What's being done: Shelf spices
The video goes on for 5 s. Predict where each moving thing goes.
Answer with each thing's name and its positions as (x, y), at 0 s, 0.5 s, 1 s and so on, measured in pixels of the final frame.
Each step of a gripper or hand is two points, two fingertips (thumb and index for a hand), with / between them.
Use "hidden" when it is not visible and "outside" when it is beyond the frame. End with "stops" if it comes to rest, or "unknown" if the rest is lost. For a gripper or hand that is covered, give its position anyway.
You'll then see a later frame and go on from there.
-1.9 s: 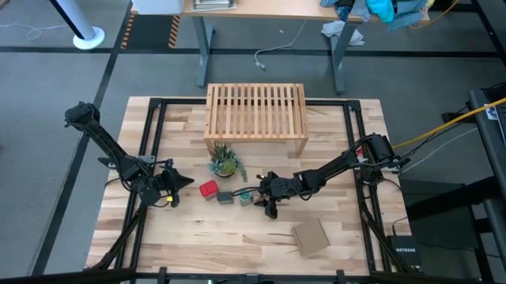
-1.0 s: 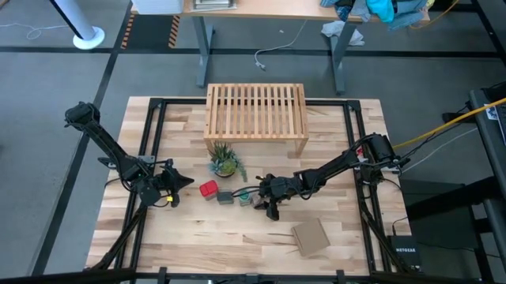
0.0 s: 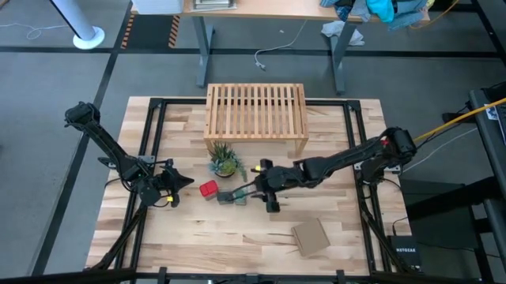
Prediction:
small glass shaker with silver lid: (255, 190) (253, 161) (249, 131) (234, 126) (230, 123) stops
robot's right gripper: (251, 196)/(250, 186) (251, 168)/(251, 157) (245, 135)/(246, 124) (231, 130)/(232, 119) (226, 130)/(226, 120) (226, 130)/(226, 119) (226, 127)/(227, 116) (226, 127)/(228, 115) (224, 126)/(226, 111) (225, 122)/(226, 107) (232, 161)/(231, 144)

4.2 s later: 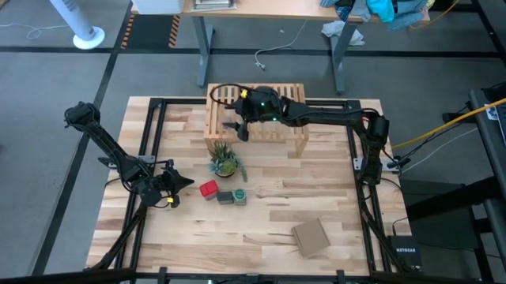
robot's left gripper: (194, 181)/(194, 182) (194, 181)/(194, 182) (194, 182)/(194, 183) (193, 187)/(193, 187) (195, 196)/(195, 196) (200, 189)/(200, 194) (199, 184)/(200, 194) (198, 183)/(200, 193) (203, 188)/(205, 198) (206, 185)/(208, 196) (210, 184)/(212, 195)
robot's right gripper: (223, 124)/(225, 108) (226, 132)/(226, 116) (240, 178)/(241, 161) (253, 187)/(257, 169) (270, 190)/(275, 174) (277, 190)/(283, 175) stops

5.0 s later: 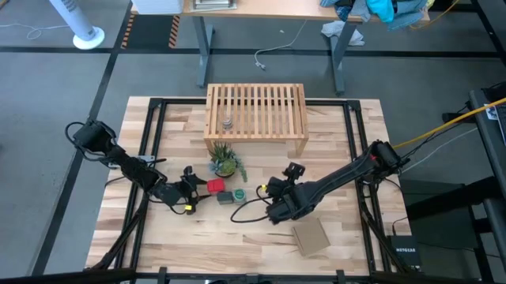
spice container with red lid: (216, 187) (217, 186) (218, 185) (218, 184) (217, 182) (216, 174) (215, 148) (214, 121) (216, 108) (217, 96) (220, 96)
robot's left gripper: (210, 184)/(212, 195) (211, 181)/(213, 192) (216, 181)/(217, 193) (216, 181)/(217, 190) (217, 183)/(217, 192) (214, 171)/(215, 181) (209, 142)/(213, 153) (208, 114)/(213, 125) (207, 99)/(210, 110) (214, 93)/(215, 103) (219, 91)/(220, 100)

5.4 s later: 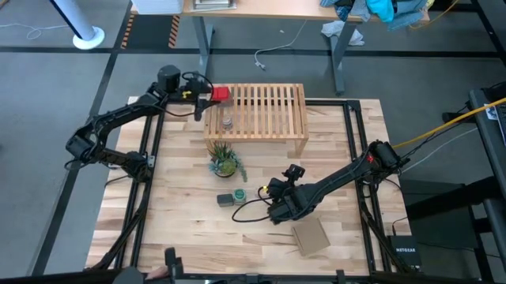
human hand: (167, 274)/(166, 267) (167, 273)/(165, 266) (167, 272)/(165, 265) (168, 272)/(165, 265) (171, 274)/(168, 268) (172, 276)/(169, 269) (174, 278)/(170, 270) stops
robot's left gripper: (218, 93)/(219, 101) (220, 91)/(221, 103) (220, 89)/(222, 101) (218, 88)/(220, 99) (221, 91)/(224, 102) (221, 88)/(224, 99) (225, 91)/(227, 103) stops
robot's right gripper: (276, 187)/(282, 173) (275, 187)/(282, 174) (275, 187)/(282, 174) (275, 187)/(282, 174) (275, 187)/(282, 174) (275, 187)/(282, 174) (275, 187)/(282, 174) (275, 188)/(283, 174) (275, 188)/(283, 174) (276, 198)/(282, 184) (257, 211)/(264, 196)

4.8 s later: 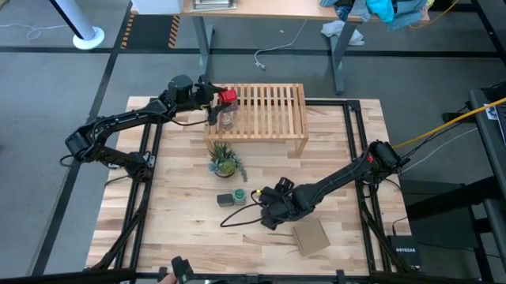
robot's left gripper: (226, 91)/(230, 104) (226, 91)/(230, 104) (227, 91)/(230, 104) (227, 94)/(230, 107) (228, 94)/(230, 107) (228, 94)/(230, 108) (226, 88)/(228, 109) (206, 94)/(208, 117) (195, 138)/(188, 158) (198, 161)/(190, 177) (201, 170)/(191, 185)
robot's right gripper: (265, 208)/(271, 194) (253, 194)/(262, 181) (244, 194)/(254, 181) (244, 194)/(254, 181) (244, 194)/(254, 181) (244, 194)/(254, 181) (244, 194)/(254, 181) (245, 203)/(253, 190) (248, 211)/(255, 197) (247, 210)/(255, 196) (245, 213)/(252, 199)

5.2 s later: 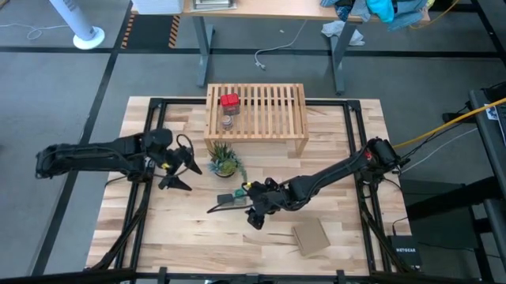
spice jar with green lid: (240, 197) (240, 197) (240, 197) (240, 197) (238, 198) (238, 197) (237, 196) (240, 187) (243, 164) (247, 131) (249, 115)
robot's left gripper: (201, 174)/(192, 189) (204, 177)/(198, 194) (204, 183)/(197, 201) stops
robot's right gripper: (245, 213)/(252, 199) (248, 205)/(254, 191) (245, 207)/(251, 193) (245, 204)/(250, 190) (239, 207)/(242, 192) (238, 204)/(240, 190) (238, 202)/(239, 192) (238, 196)/(240, 186) (242, 163)/(245, 152) (245, 125)/(248, 115) (249, 120)/(251, 111)

